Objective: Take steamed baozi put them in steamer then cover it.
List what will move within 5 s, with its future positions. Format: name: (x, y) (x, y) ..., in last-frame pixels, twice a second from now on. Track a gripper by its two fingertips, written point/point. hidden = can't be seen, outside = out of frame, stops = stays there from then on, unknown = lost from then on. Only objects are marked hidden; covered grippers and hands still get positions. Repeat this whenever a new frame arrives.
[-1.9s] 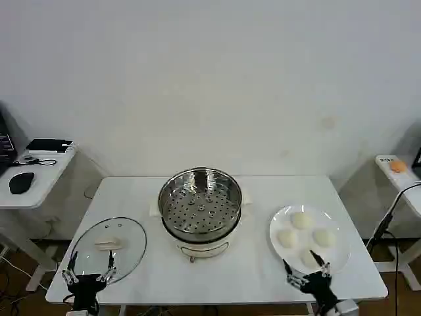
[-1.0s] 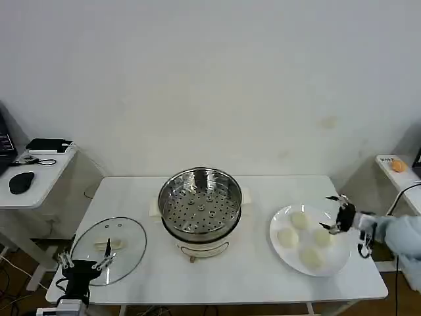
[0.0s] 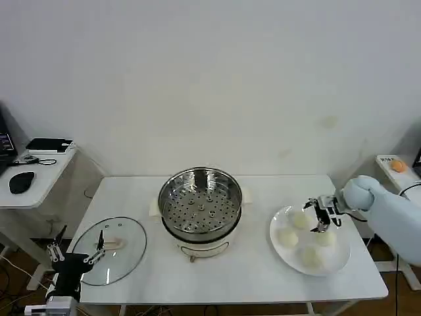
white baozi: (301, 220) (301, 220) (300, 219) (285, 183) (270, 147) (216, 167) (201, 182) (200, 185) stops
robot's left gripper: (72, 224)/(103, 228) (70, 222)/(101, 226) (69, 221)/(101, 225) (69, 221)/(101, 225) (67, 220)/(98, 224) (64, 221)/(95, 225) (63, 221)/(95, 225) (63, 221)/(95, 224) (65, 218)/(97, 222) (69, 210)/(100, 215) (75, 212)/(105, 217)
robot's right gripper: (306, 232)/(301, 213) (303, 230)/(298, 214) (305, 227)/(301, 214) (301, 188)/(296, 175) (247, 159)/(240, 145) (211, 181)/(199, 171) (204, 191)/(191, 184) (209, 193)/(190, 184) (217, 177)/(199, 164) (281, 198)/(269, 179) (302, 242)/(293, 220)

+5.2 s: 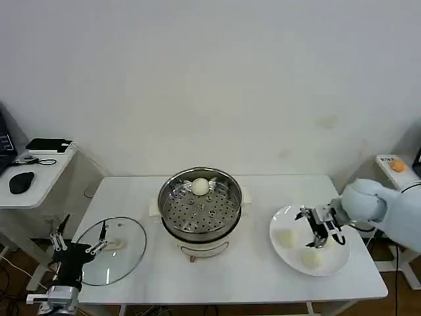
white baozi: (287, 238) (287, 238) (288, 237) (283, 228) (253, 196) (220, 174) (183, 197) (176, 203) stops
robot's left gripper: (75, 213)/(105, 218) (72, 213)/(103, 218) (70, 214)/(101, 219) (70, 213)/(101, 218) (69, 210)/(100, 215) (62, 208)/(94, 212) (59, 209)/(92, 213) (60, 209)/(92, 213) (60, 208)/(93, 212) (64, 208)/(96, 212) (68, 206)/(100, 211)
robot's right gripper: (301, 248)/(293, 226) (296, 249)/(290, 229) (289, 249)/(285, 232) (295, 236)/(291, 220) (273, 188)/(270, 171) (205, 189)/(202, 171) (178, 213)/(177, 196) (175, 213)/(175, 196) (176, 212)/(176, 192) (218, 193)/(214, 171) (295, 222)/(287, 199)

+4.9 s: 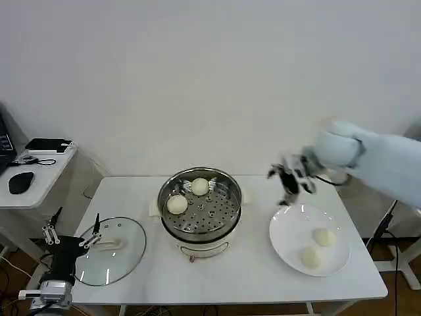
white baozi: (311, 257) (311, 257) (311, 257) (313, 254) (315, 252) (303, 224) (281, 181) (236, 185) (199, 206) (196, 218) (197, 220)
robot's left gripper: (68, 206)/(99, 211) (69, 208)/(100, 214) (66, 211)/(97, 216) (66, 212)/(97, 217) (66, 211)/(97, 216) (64, 210)/(96, 215) (63, 208)/(94, 213) (59, 210)/(91, 215) stops
robot's right gripper: (283, 213)/(275, 190) (324, 258)/(315, 235) (318, 270)/(309, 248) (314, 270)/(307, 250) (314, 267)/(308, 250) (312, 238)/(307, 221) (283, 186)/(279, 168) (227, 190)/(218, 174) (202, 221)/(190, 207) (204, 231)/(187, 216) (204, 213)/(189, 196)

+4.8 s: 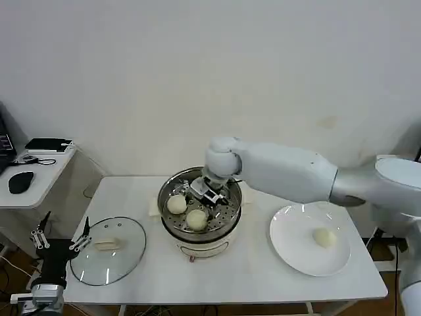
white baozi: (324, 237) (324, 237) (324, 237) (324, 237) (324, 237) (324, 236) (321, 219) (281, 191) (234, 180) (219, 191) (220, 197)
robot's left gripper: (57, 210)/(89, 214) (61, 207)/(93, 213) (68, 204)/(99, 210) (67, 206)/(98, 212) (67, 206)/(97, 212) (67, 206)/(98, 212) (66, 205)/(97, 211) (67, 204)/(98, 209) (65, 202)/(97, 207) stops
robot's right gripper: (203, 224)/(186, 208) (235, 196)/(223, 176) (309, 212)/(303, 191) (330, 242)/(326, 221) (328, 249)/(324, 229) (326, 247)/(323, 231) (325, 233)/(323, 217) (283, 185)/(282, 168) (228, 192)/(228, 175) (215, 204)/(217, 188) (220, 209)/(222, 191)

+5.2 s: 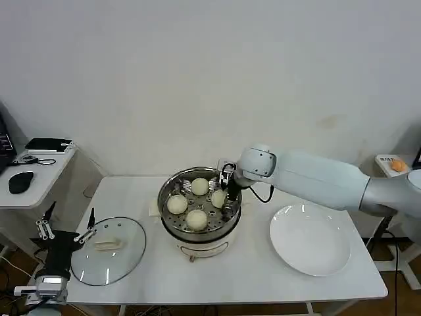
glass lid with cream handle: (109, 251) (109, 251) (109, 251) (109, 251) (109, 251) (108, 250) (107, 249) (106, 247) (103, 242) (96, 223) (108, 206)
robot's left gripper: (62, 200)/(94, 206) (63, 202)/(95, 207) (60, 205)/(92, 209) (68, 222)/(92, 232) (95, 238)/(102, 251) (106, 230)/(109, 244) (107, 227)/(109, 241) (109, 229)/(109, 229) (107, 227)/(107, 227) (96, 212)/(96, 212) (98, 183)/(98, 183)
robot's right gripper: (219, 209)/(221, 190) (215, 195)/(219, 174) (207, 159)/(222, 140) (286, 153)/(311, 145) (341, 174)/(371, 171) (353, 187)/(385, 185) (355, 192)/(387, 191) (354, 196)/(386, 195) (354, 196)/(387, 194) (344, 198)/(375, 195) (328, 209)/(357, 205)

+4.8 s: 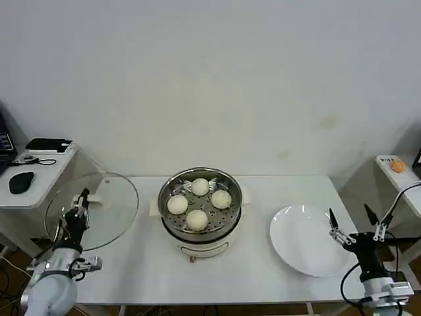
glass lid with cream handle: (91, 211) (132, 199) (172, 186) (191, 189) (197, 195) (199, 197) stops
robot's left gripper: (92, 194)/(92, 194) (131, 179)/(131, 179) (175, 168)/(175, 168) (196, 168)/(196, 168) (201, 176)/(201, 176) (203, 177)/(203, 177) (204, 180)/(204, 180) (203, 173)/(205, 189) (198, 173)/(201, 190) (184, 180)/(194, 198) (130, 204)/(156, 212)
robot's right gripper: (334, 205)/(364, 202) (317, 215)/(346, 211) (312, 222)/(339, 217) (308, 225)/(335, 220) (304, 226)/(330, 221) (301, 228)/(327, 223) (300, 229)/(326, 223) (297, 230)/(324, 224) (295, 231)/(322, 225) (291, 236)/(317, 231) (283, 245)/(308, 238)

